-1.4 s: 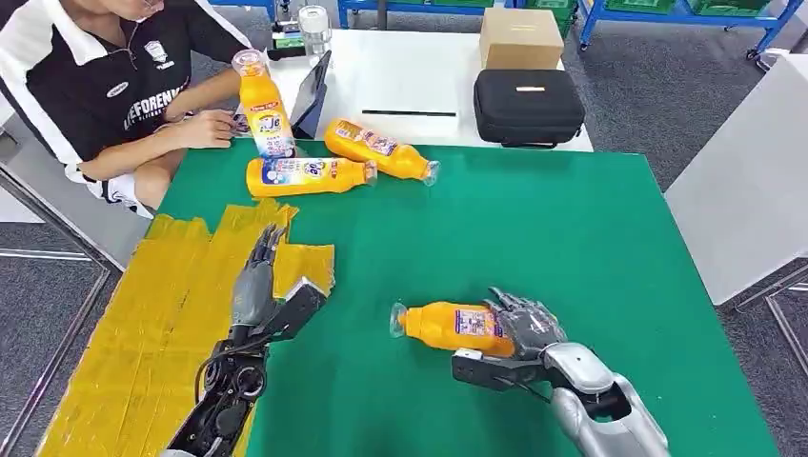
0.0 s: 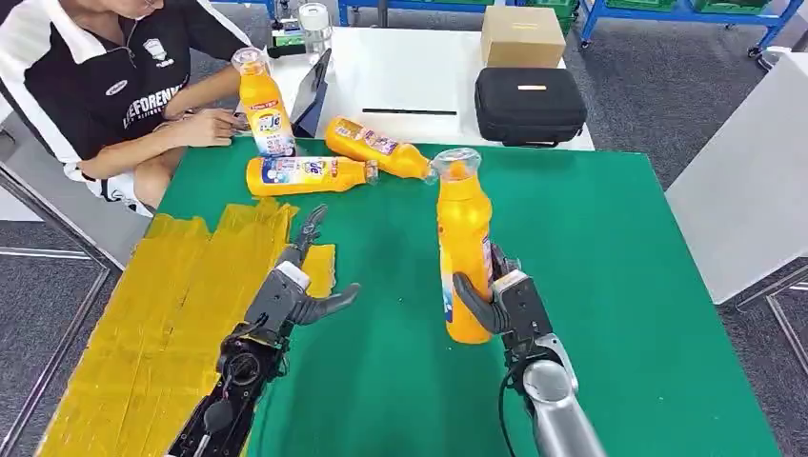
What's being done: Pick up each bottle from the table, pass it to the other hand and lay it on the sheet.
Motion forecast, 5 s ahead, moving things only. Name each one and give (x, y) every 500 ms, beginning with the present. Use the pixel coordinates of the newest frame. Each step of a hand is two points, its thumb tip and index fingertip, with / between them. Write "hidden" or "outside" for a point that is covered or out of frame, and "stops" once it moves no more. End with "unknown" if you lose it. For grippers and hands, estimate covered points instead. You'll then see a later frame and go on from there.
orange juice bottle: (463, 250) (425, 256) (386, 262) (355, 268) (354, 267) (350, 265) (301, 249) (277, 249) (271, 261) (281, 270) (288, 265)
left robot hand: (357, 288)/(324, 207) (370, 287)/(338, 209) (382, 285)/(352, 211) (385, 287)/(369, 201) (382, 280)/(376, 229) (377, 277)/(370, 233) (334, 248)/(309, 222) (311, 258)/(304, 220) (305, 277)/(316, 230) (310, 286)/(324, 238) (312, 284)/(324, 227)
right robot hand: (457, 276)/(477, 244) (419, 288)/(442, 248) (380, 300)/(406, 252) (352, 317)/(377, 266) (352, 317)/(377, 267) (350, 318)/(376, 268) (371, 319)/(408, 237) (403, 309)/(448, 218) (423, 300)/(472, 207) (422, 300)/(468, 207) (418, 303)/(462, 208)

